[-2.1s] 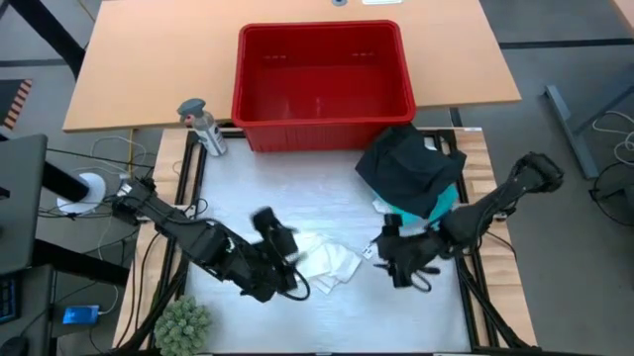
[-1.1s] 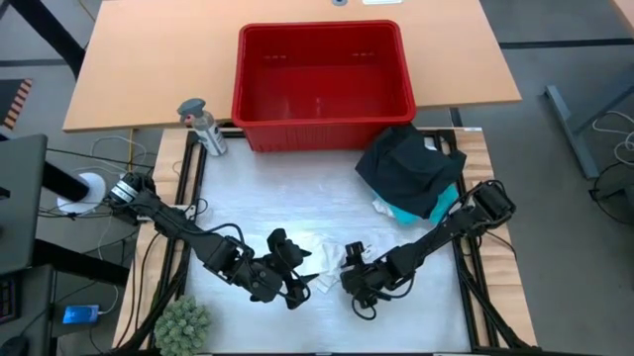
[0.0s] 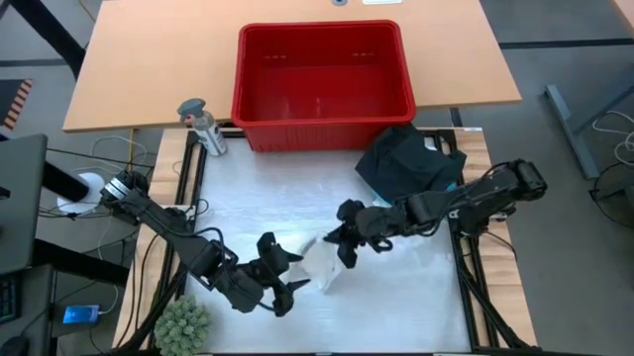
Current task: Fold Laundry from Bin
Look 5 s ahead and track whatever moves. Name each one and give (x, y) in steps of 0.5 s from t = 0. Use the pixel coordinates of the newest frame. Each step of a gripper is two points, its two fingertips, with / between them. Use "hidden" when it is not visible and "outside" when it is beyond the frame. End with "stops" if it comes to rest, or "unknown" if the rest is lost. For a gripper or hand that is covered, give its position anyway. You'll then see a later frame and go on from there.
white shorts: (321, 261) (316, 251) (312, 241) (308, 231) (305, 220) (302, 210) (301, 196) (301, 183) (300, 170) (307, 212) (314, 254)
robot's left gripper: (305, 258)/(312, 278) (307, 251)/(316, 269) (298, 239)/(311, 253) (291, 237)/(294, 240) (273, 188)/(273, 188) (268, 200)/(268, 200) (279, 254)/(279, 254) (283, 218)/(283, 218) (276, 161)/(276, 161) (275, 233)/(275, 233) (285, 270)/(285, 277)
robot's right gripper: (324, 238)/(324, 238) (309, 216)/(309, 215) (304, 210)/(304, 210) (305, 200)/(305, 200) (314, 161)/(314, 161) (329, 198)/(330, 198) (344, 241)/(344, 240) (331, 211)/(331, 211) (326, 172)/(327, 171) (339, 240)/(340, 239) (341, 279)/(343, 267)

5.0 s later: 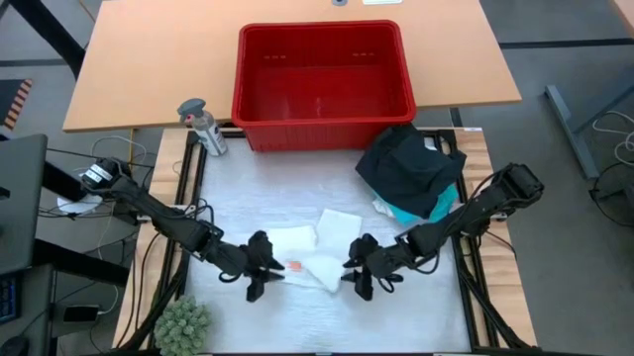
white shorts: (314, 254) (313, 257) (313, 257) (313, 257) (313, 257) (313, 257) (312, 257) (307, 255) (293, 241) (286, 228) (283, 229)
robot's left gripper: (285, 270)/(285, 277) (277, 230)/(282, 238) (279, 234)/(285, 241) (280, 239)/(284, 248) (280, 241)/(284, 250) (280, 242)/(284, 251) (280, 243)/(284, 251) (280, 241)/(284, 250) (280, 239)/(284, 248) (271, 240)/(272, 250) (279, 235)/(276, 242)
robot's right gripper: (341, 279)/(343, 267) (331, 254)/(336, 241) (312, 246)/(321, 238) (305, 243)/(315, 235) (313, 243)/(324, 236) (309, 240)/(320, 234) (309, 245)/(319, 240) (304, 239)/(305, 239) (284, 223)/(285, 222) (278, 213)/(278, 212) (275, 213)/(276, 213)

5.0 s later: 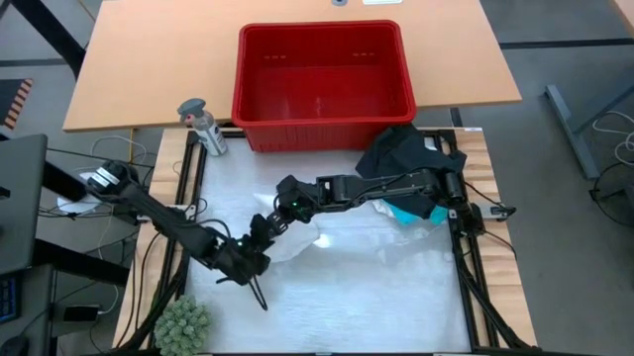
white shorts: (283, 229) (283, 229) (266, 229) (255, 219) (245, 205) (235, 192) (235, 182) (236, 168) (244, 133) (267, 101) (277, 87)
robot's left gripper: (279, 235)/(276, 242) (279, 224)/(276, 229) (271, 220)/(273, 228) (240, 235)/(245, 243) (231, 244)/(237, 250) (239, 244)/(245, 248) (250, 224)/(256, 229) (250, 222)/(254, 227) (241, 199)/(246, 203) (205, 147)/(210, 149) (202, 139)/(205, 147)
robot's right gripper: (275, 213)/(276, 213) (274, 216)/(274, 216) (266, 216)/(267, 215) (250, 206)/(250, 206) (240, 189)/(240, 189) (234, 170)/(235, 169) (234, 157)/(234, 157) (237, 141)/(237, 141) (251, 107)/(251, 107) (282, 65)/(281, 65) (292, 52)/(292, 52)

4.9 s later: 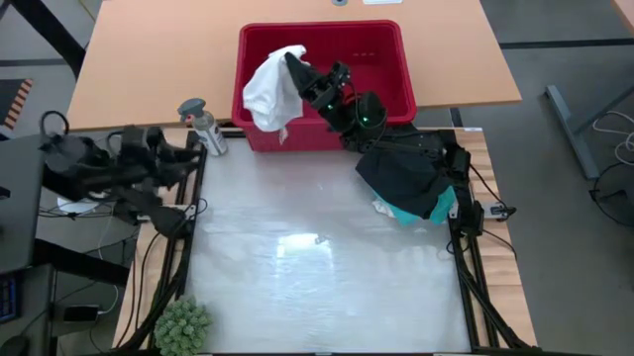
white shorts: (273, 90) (289, 76) (292, 71) (294, 69) (295, 68) (294, 70) (292, 72) (274, 92) (252, 118) (233, 147) (238, 159)
robot's left gripper: (205, 153)/(205, 163) (214, 132)/(222, 137) (251, 120)/(255, 126) (274, 114)/(278, 121) (278, 107)/(283, 114) (276, 100)/(279, 109) (277, 102)/(279, 110) (276, 104)/(276, 104) (243, 109)/(243, 109) (222, 123)/(222, 123) (229, 123)/(229, 123)
robot's right gripper: (289, 54)/(288, 54) (309, 40)/(309, 40) (321, 31)/(320, 30) (325, 28)/(324, 28) (325, 28)/(325, 27) (325, 27)/(324, 27) (322, 29)/(322, 29) (312, 36)/(310, 35) (261, 86)/(259, 84) (266, 133)/(267, 126) (282, 166)/(282, 154)

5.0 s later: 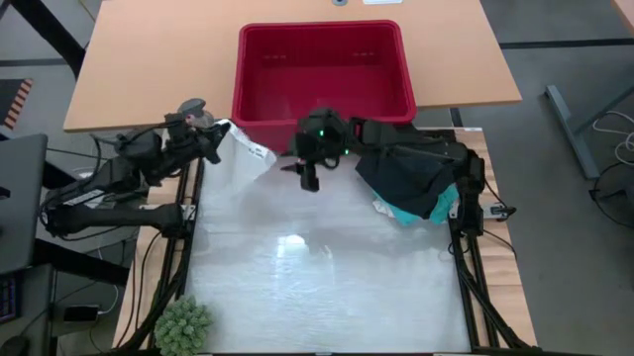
white shorts: (238, 159) (239, 156) (237, 135) (234, 128) (232, 127) (233, 125) (242, 126) (255, 134) (269, 143) (288, 139) (299, 130)
robot's left gripper: (229, 123)/(229, 123) (229, 119)/(229, 119) (219, 102)/(219, 102) (213, 94)/(213, 94) (210, 91)/(210, 91) (208, 89)/(208, 89) (216, 94)/(216, 94) (222, 128)/(230, 137) (221, 168)/(231, 178) (245, 179)/(254, 188) (244, 151)/(254, 164)
robot's right gripper: (282, 166)/(282, 154) (280, 149)/(284, 137) (270, 146)/(276, 135) (264, 141)/(271, 130) (253, 141)/(261, 131) (250, 123)/(257, 114) (258, 112)/(259, 112) (270, 112)/(271, 112) (273, 119)/(274, 118) (282, 105)/(282, 105) (290, 90)/(291, 90)

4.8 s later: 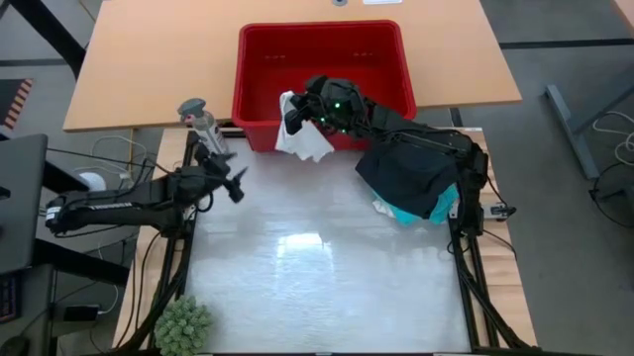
white shorts: (301, 132) (296, 129) (290, 126) (284, 124) (288, 123) (287, 128) (289, 140) (284, 169) (279, 198) (277, 235) (276, 270)
robot's left gripper: (239, 156)/(249, 169) (249, 142)/(260, 154) (260, 136)/(272, 148) (249, 127)/(262, 138) (258, 129)/(270, 141) (261, 132)/(263, 133) (254, 146)/(254, 146) (253, 166)/(253, 166) (260, 168)/(260, 168) (266, 247)/(266, 248) (247, 296)/(244, 302)
robot's right gripper: (288, 96)/(288, 96) (290, 86)/(290, 86) (283, 86)/(284, 86) (283, 87)/(283, 87) (282, 87)/(282, 87) (283, 93)/(283, 93) (302, 110)/(303, 110) (310, 141)/(311, 141) (312, 154)/(313, 154) (311, 237)/(312, 235) (320, 281)/(321, 268)

